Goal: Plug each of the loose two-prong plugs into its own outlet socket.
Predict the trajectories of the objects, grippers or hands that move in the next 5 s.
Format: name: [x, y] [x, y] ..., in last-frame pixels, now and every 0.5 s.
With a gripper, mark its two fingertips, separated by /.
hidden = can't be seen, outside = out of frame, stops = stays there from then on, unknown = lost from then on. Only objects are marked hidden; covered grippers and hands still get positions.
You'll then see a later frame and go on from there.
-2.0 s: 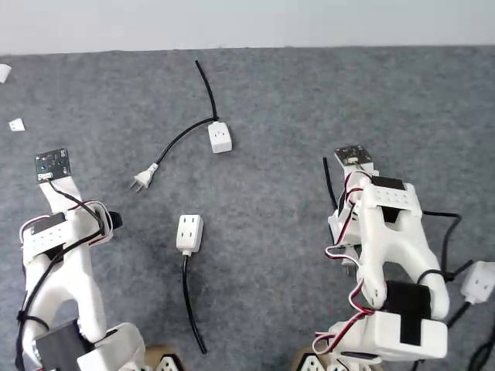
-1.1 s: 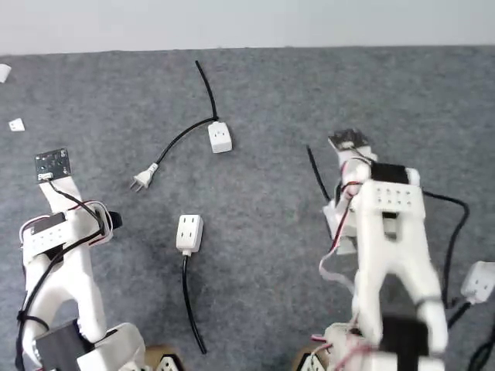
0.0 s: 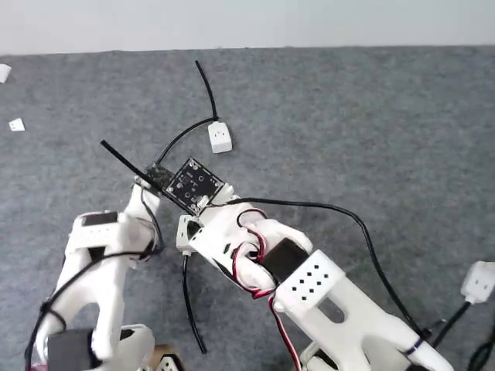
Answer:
white two-prong plug with black cord: [191, 216] [195, 222] [195, 224] [192, 219] [194, 216] [197, 213] [197, 215] [196, 223] [193, 230] [184, 238] [162, 236]
white outlet socket with black cord: [189, 234] [189, 234] [189, 234] [190, 234] [191, 234] [192, 234] [193, 236] [196, 242] [197, 247] [193, 251] hidden
left gripper: [124, 243]/[150, 252] [120, 243]/[148, 250] [103, 227]/[128, 226] [80, 202]/[101, 192] [80, 202]/[101, 192] [80, 202]/[101, 192] [80, 203]/[101, 193] [81, 203]/[101, 193] [81, 204]/[101, 194] [79, 205]/[98, 195] [72, 208]/[90, 197]
right gripper: [188, 223]/[199, 211] [190, 226]/[203, 218] [188, 226]/[202, 221] [185, 221]/[199, 217] [187, 218]/[202, 214] [190, 216]/[204, 211] [191, 217]/[205, 213] [190, 226]/[204, 220] [187, 235]/[201, 228] [180, 245]/[193, 237] [170, 247]/[184, 236]

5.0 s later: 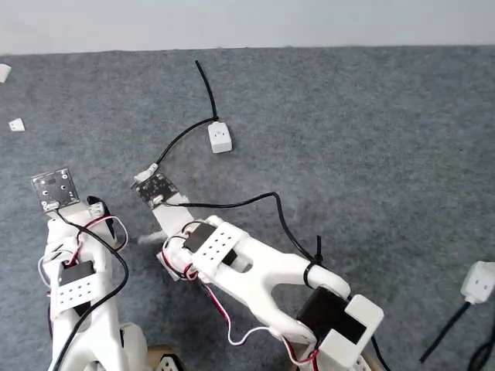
white two-prong plug with black cord: [162, 236] [228, 195] [402, 214] [446, 251] [446, 259] stops
left gripper: [72, 208]/[90, 197] [72, 208]/[90, 197] [73, 210]/[91, 200] [75, 218]/[96, 209] [105, 199]/[130, 192] [142, 172]/[172, 168] [181, 147]/[214, 146] [207, 136]/[241, 131] [211, 132]/[246, 125] [200, 132]/[234, 125] [181, 132]/[215, 127]
right gripper: [170, 247]/[184, 236] [242, 207]/[256, 198] [410, 225]/[422, 232] [445, 258]/[462, 271] [415, 264]/[436, 273] [379, 263]/[404, 265] [349, 263]/[376, 259] [345, 264]/[372, 259] stops

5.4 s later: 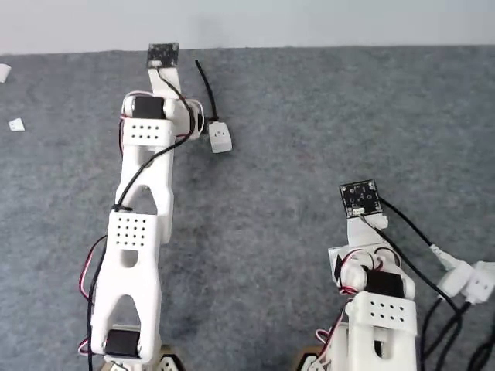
white outlet socket with black cord: [220, 137] [220, 137] [220, 137] [220, 137] [220, 139] [220, 139] [220, 139] [220, 137] [218, 137] [214, 146] [212, 157]
left gripper: [166, 133]/[200, 129] [149, 141]/[185, 132] [135, 151]/[172, 140] [101, 193]/[138, 185] [89, 206]/[128, 193] [87, 201]/[125, 188] stops
right gripper: [344, 264]/[371, 259] [344, 264]/[371, 259] [344, 264]/[371, 259] [346, 250]/[376, 247] [308, 221]/[335, 212] [250, 184]/[274, 171] [217, 162]/[241, 149] [210, 149]/[232, 136] [208, 147]/[229, 135] [204, 155]/[225, 143] [202, 164]/[222, 153]

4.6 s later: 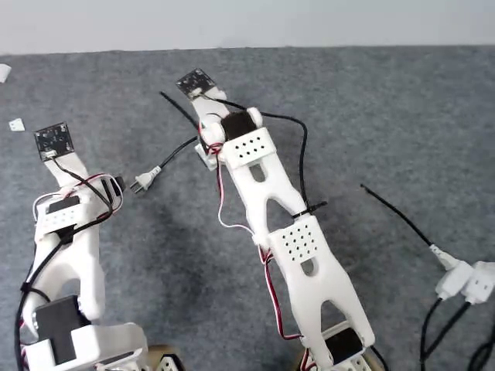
white outlet socket with black cord: [213, 148] [211, 159] [235, 192] [255, 222] [263, 234] [259, 229] [247, 228] [246, 230] [247, 230] [244, 237] [239, 247]
right gripper: [203, 157]/[224, 145] [201, 166]/[221, 155] [225, 199]/[245, 187] [244, 228]/[265, 216] [267, 237]/[290, 226] [273, 237]/[295, 227] [256, 248]/[276, 237] [257, 242]/[277, 231] [253, 238]/[276, 228] [242, 244]/[265, 234] [230, 253]/[252, 243]

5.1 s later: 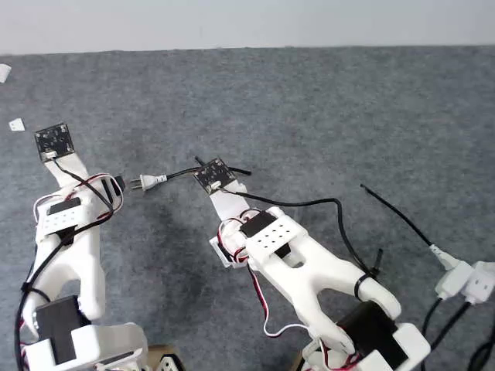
white outlet socket with black cord: [238, 249] [269, 230] [286, 231] [287, 231] [278, 236] [263, 243] [248, 250] [244, 252] [249, 250] [266, 241] [266, 241]
right gripper: [228, 255]/[249, 245] [259, 237]/[280, 226] [276, 237]/[296, 227] [293, 226]/[317, 220] [287, 229]/[311, 223] [268, 242]/[289, 232] [248, 255]/[267, 242] [234, 274]/[253, 258] [244, 264]/[264, 249] [261, 247]/[282, 234] [258, 247]/[280, 235]

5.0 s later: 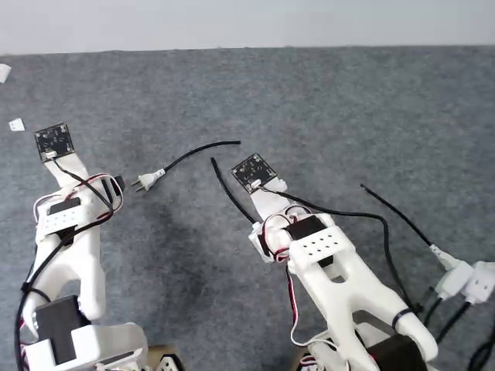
white outlet socket with black cord: [266, 241] [266, 241] [264, 241] [255, 244] [247, 251] [249, 251] stops
left gripper: [87, 199]/[124, 184] [87, 199]/[124, 184] [87, 199]/[124, 184] [87, 199]/[124, 184] [87, 199]/[124, 184] [89, 199]/[126, 185] [91, 199]/[128, 186] [108, 184]/[144, 181] [132, 163]/[165, 174] [142, 164]/[168, 181] [142, 177]/[155, 189]
right gripper: [258, 247]/[280, 235] [252, 259]/[272, 245] [251, 260]/[270, 247] [246, 251]/[266, 241] [237, 253]/[261, 246] [248, 245]/[272, 238] [259, 237]/[284, 229] [281, 225]/[309, 221] [304, 212]/[336, 215] stops

